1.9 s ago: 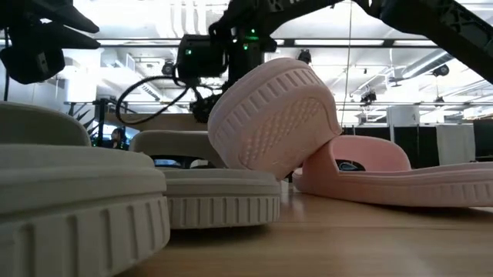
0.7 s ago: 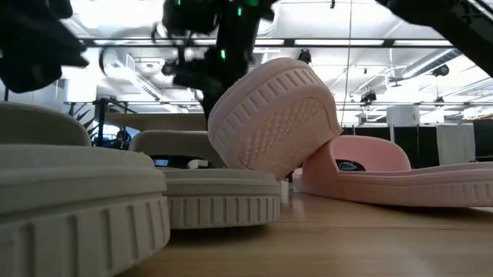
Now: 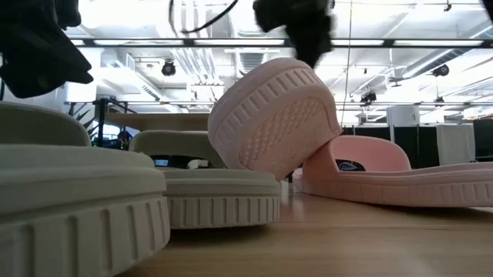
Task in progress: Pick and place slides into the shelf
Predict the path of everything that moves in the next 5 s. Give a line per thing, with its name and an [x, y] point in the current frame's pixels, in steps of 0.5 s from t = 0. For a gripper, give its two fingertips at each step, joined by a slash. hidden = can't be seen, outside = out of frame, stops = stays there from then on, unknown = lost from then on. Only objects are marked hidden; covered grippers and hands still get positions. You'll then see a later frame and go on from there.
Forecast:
robot's left gripper: [90, 80]/[90, 71] [116, 14]/[115, 3] [107, 47]/[111, 43] [74, 64]/[80, 62] [113, 69]/[118, 65] [141, 61]/[146, 58] [135, 56]/[138, 51] [128, 59]/[129, 55] [106, 100]/[106, 100] [97, 161]/[97, 161] [116, 181]/[116, 181]
robot's right gripper: [302, 87]/[302, 87] [354, 91]/[354, 91] [344, 94]/[344, 94] [337, 98]/[337, 98] [333, 98]/[333, 98] [331, 98]/[331, 98] [327, 104]/[327, 104] [242, 106]/[242, 106] [215, 133]/[215, 133] [214, 147]/[214, 147] [217, 148]/[217, 148]

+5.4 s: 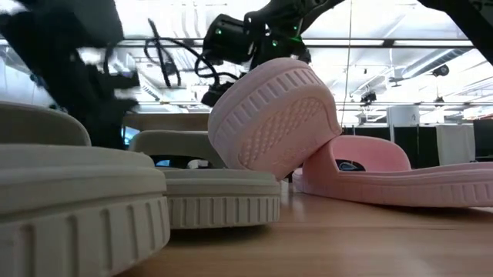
wooden shelf with black metal frame: [199, 138] [199, 138] [199, 138] [200, 136] [200, 135] [199, 138] [199, 138] [199, 138] [198, 135] [230, 137] [233, 138]
robot's left gripper: [126, 157]/[126, 157] [93, 60]/[93, 60] [86, 29]/[86, 29] [89, 32]/[89, 32] [88, 38]/[88, 38] [87, 42]/[87, 42] [86, 44]/[86, 44] [86, 43]/[86, 43] [86, 43]/[86, 43] [83, 43]/[83, 43] [69, 46]/[69, 46]
robot's right gripper: [235, 167]/[235, 167] [212, 182]/[212, 182] [199, 188]/[199, 188] [209, 167]/[209, 167] [201, 182]/[201, 182] [199, 169]/[199, 169] [201, 176]/[201, 176] [196, 172]/[196, 172] [232, 169]/[232, 169] [230, 84]/[230, 84] [207, 119]/[207, 119]

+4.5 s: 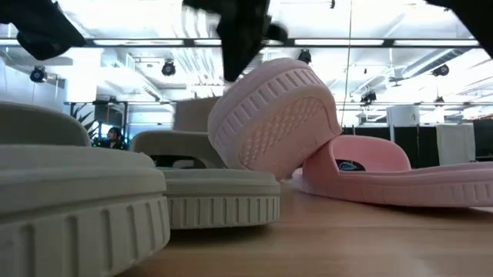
wooden shelf with black metal frame: [230, 137] [233, 138] [236, 139] [236, 139] [233, 138] [231, 138] [231, 138] [231, 138] [226, 136] [218, 132] [210, 128]
robot's left gripper: [83, 43]/[83, 43] [69, 46]/[69, 46] [85, 39]/[85, 39] [99, 18]/[99, 18] [107, 8]/[107, 8] [106, 12]/[106, 12] [106, 12]/[106, 12] [105, 11]/[105, 11] [104, 9]/[104, 9] [104, 8]/[104, 8] [103, 5]/[103, 5]
robot's right gripper: [230, 84]/[230, 84] [207, 119]/[207, 119] [244, 68]/[249, 68] [264, 99]/[274, 97] [259, 99]/[268, 100] [257, 87]/[267, 92] [249, 101]/[258, 104] [248, 119]/[252, 119] [247, 115]/[247, 115] [234, 97]/[235, 96] [224, 105]/[224, 103]

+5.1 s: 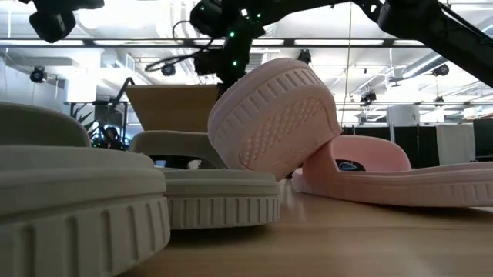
wooden shelf with black metal frame: [208, 128] [210, 129] [211, 131] [206, 138] [203, 136] stops
robot's left gripper: [102, 5]/[102, 5] [99, 1]/[99, 1] [98, 1]/[98, 1] [96, 0]/[96, 0] [95, 0]/[95, 0] [95, 1]/[95, 1] [78, 28]/[78, 28] outside [11, 112]/[11, 112] [14, 115]/[14, 115] [19, 114]/[19, 114]
robot's right gripper: [226, 108]/[226, 106] [229, 112]/[229, 110] [232, 124]/[232, 120] [228, 136]/[228, 124] [222, 110]/[228, 99] [210, 98]/[219, 103] [168, 103]/[168, 103] [141, 123]/[141, 123] [130, 154]/[130, 154] [143, 160]/[143, 160] [170, 166]/[170, 166]

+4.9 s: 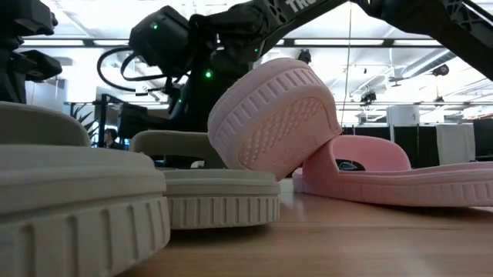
pink slide sandal: [273, 123] [273, 123] [273, 123] [274, 123] [277, 119] [260, 85] [227, 106] [213, 150] [211, 164] stops
robot's left gripper: [19, 114]/[19, 114] [20, 114]/[20, 114] [29, 98]/[29, 98] [32, 95]/[32, 95] stops
robot's right gripper: [167, 167]/[167, 167] [168, 163]/[168, 163] [239, 87]/[245, 86] [290, 66]/[287, 66] [295, 116]/[292, 107] [258, 81]/[258, 81] [217, 98]/[217, 98] [244, 141]/[245, 141] [240, 157]/[255, 151] [223, 135]/[243, 137] [195, 142]/[196, 142]

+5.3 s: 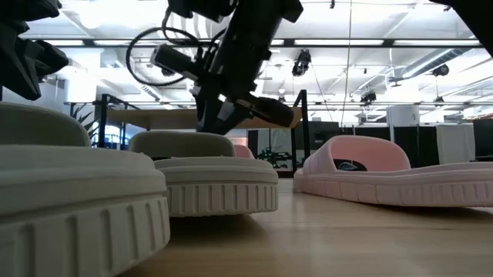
pink slide sandal: [210, 165] [223, 168] stops
pink slide sandal: [391, 175] [391, 175] [391, 175] [391, 175] [391, 175] [370, 156] [316, 123] [289, 150] [290, 168] stops
robot's left gripper: [35, 96]/[35, 96] [38, 96]/[38, 96] [39, 96]/[39, 96] [40, 96]/[40, 96] [44, 95]/[44, 95] [49, 94]/[49, 94] [49, 94]/[49, 94] [50, 104]/[50, 104] stops
robot's right gripper: [199, 151]/[200, 151] [220, 160]/[221, 160] [262, 132]/[262, 132] [370, 107]/[371, 106] [391, 143]/[381, 130] [338, 156]/[337, 153] [287, 117]/[287, 117] [281, 144]/[281, 144] [280, 161]/[283, 155] [282, 132]/[288, 125] [322, 155]/[333, 155]

